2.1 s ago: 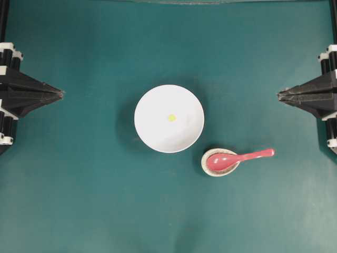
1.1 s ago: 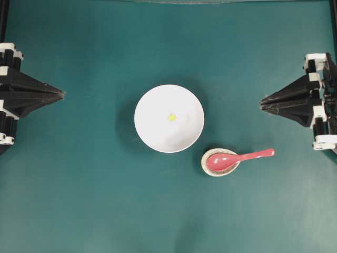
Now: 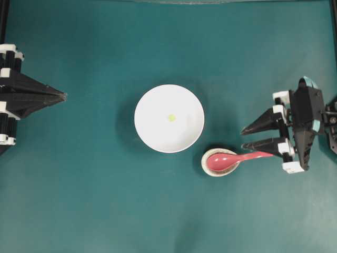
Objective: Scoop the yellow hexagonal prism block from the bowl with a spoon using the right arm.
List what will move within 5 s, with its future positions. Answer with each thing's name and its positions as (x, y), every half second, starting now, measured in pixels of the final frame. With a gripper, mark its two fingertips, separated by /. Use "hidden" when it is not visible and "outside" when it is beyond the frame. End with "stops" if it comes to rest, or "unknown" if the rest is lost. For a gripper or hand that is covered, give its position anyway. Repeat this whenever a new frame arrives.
red soup spoon: (236, 159) (236, 159) (236, 159) (236, 159) (236, 159) (234, 159) (231, 160) (222, 152) (217, 114) (210, 102) (203, 103)
robot's right gripper: (247, 154)/(245, 127) (250, 164)/(245, 137) (253, 168)/(248, 142) (254, 169)/(249, 143) (253, 170)/(248, 145) (252, 167)/(247, 146) (246, 167)/(243, 149) (238, 160)/(235, 141) (232, 121)/(232, 101) (225, 109)/(227, 89) (210, 108)/(211, 89)

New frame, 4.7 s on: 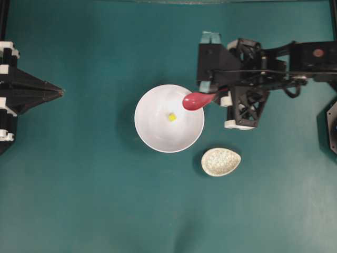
red soup spoon: (206, 98) (200, 105) (194, 112) (187, 117) (176, 123) (170, 125) (169, 125) (169, 125) (172, 124) (171, 123) (176, 116)
yellow hexagonal prism block: (172, 118) (172, 118) (170, 118) (163, 122) (152, 127) (146, 129) (145, 129) (145, 129) (143, 127) (142, 122) (161, 122)
robot's right gripper: (216, 105)/(217, 85) (206, 109)/(206, 91) (201, 119)/(201, 100) (193, 121)/(193, 103) (181, 131)/(181, 112) (177, 131)/(177, 112) (175, 132)/(175, 113) (172, 133)/(173, 115) (176, 130)/(178, 112) stops

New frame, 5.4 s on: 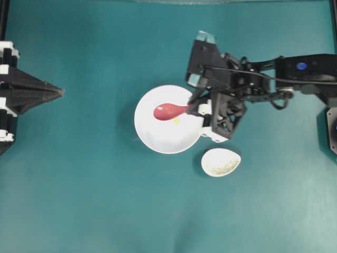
red soup spoon: (181, 111) (200, 112) (199, 116) (195, 121) (194, 121) (192, 119) (185, 121) (180, 119) (175, 118) (173, 118) (177, 115)
yellow hexagonal prism block: (176, 121) (176, 121) (176, 121) (176, 121) (175, 121) (172, 119) (165, 118) (158, 115) (151, 112) (149, 110) (159, 116)
robot's right gripper: (187, 117)/(191, 98) (208, 117)/(214, 99) (206, 120)/(212, 102) (202, 126)/(208, 109) (198, 125)/(204, 108) (197, 125)/(203, 108) (189, 124)/(195, 108) (186, 125)/(192, 109) (181, 124)/(187, 108) (179, 123)/(185, 108) (179, 119)/(185, 103)

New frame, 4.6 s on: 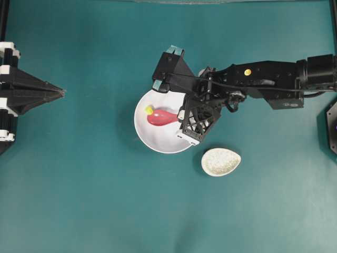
red soup spoon: (173, 118) (178, 114) (185, 115) (201, 132) (216, 149) (229, 161) (232, 158) (235, 154) (234, 155) (234, 156) (235, 158)
yellow hexagonal prism block: (149, 110) (162, 118) (172, 124) stops
robot's right gripper: (180, 124)/(186, 108) (180, 118)/(186, 101) (194, 118)/(201, 102) (209, 119)/(218, 103) (221, 144)/(229, 127) (244, 173)/(248, 154) (246, 166)/(249, 149) (245, 162)/(248, 144) (244, 163)/(247, 145) (243, 163)/(246, 145) (242, 167)/(247, 141)

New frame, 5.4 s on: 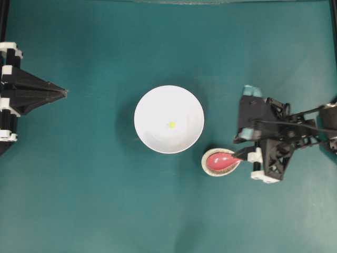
red soup spoon: (235, 159) (235, 159) (235, 159) (235, 159) (235, 159) (235, 159) (236, 159) (235, 158) (233, 156) (228, 129) (217, 111)
robot's right gripper: (235, 163)/(237, 136) (247, 165)/(241, 137) (252, 162)/(245, 134) (248, 165)/(242, 140) (252, 170)/(245, 144) (252, 170)/(246, 144) (251, 169)/(246, 145) (252, 165)/(248, 147) (249, 165)/(244, 145) (243, 132)/(242, 111) (227, 116)/(229, 96)

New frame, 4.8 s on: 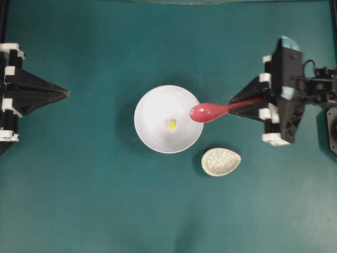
red soup spoon: (222, 110) (211, 112) (205, 117) (200, 122) (195, 123) (190, 124) (184, 124) (179, 123) (173, 118) (172, 113) (193, 117)
yellow hexagonal prism block: (172, 124) (172, 124) (172, 124) (172, 124) (170, 124) (168, 123) (163, 120) (159, 116) (157, 108) (171, 124) (173, 127)
robot's right gripper: (233, 117)/(234, 97) (220, 118)/(223, 99) (210, 119)/(215, 101) (204, 127)/(210, 110) (200, 128)/(205, 112) (194, 129)/(200, 113) (188, 129)/(193, 113) (183, 129)/(189, 113) (177, 123)/(182, 107) (174, 118)/(180, 101) (202, 121)/(208, 104)

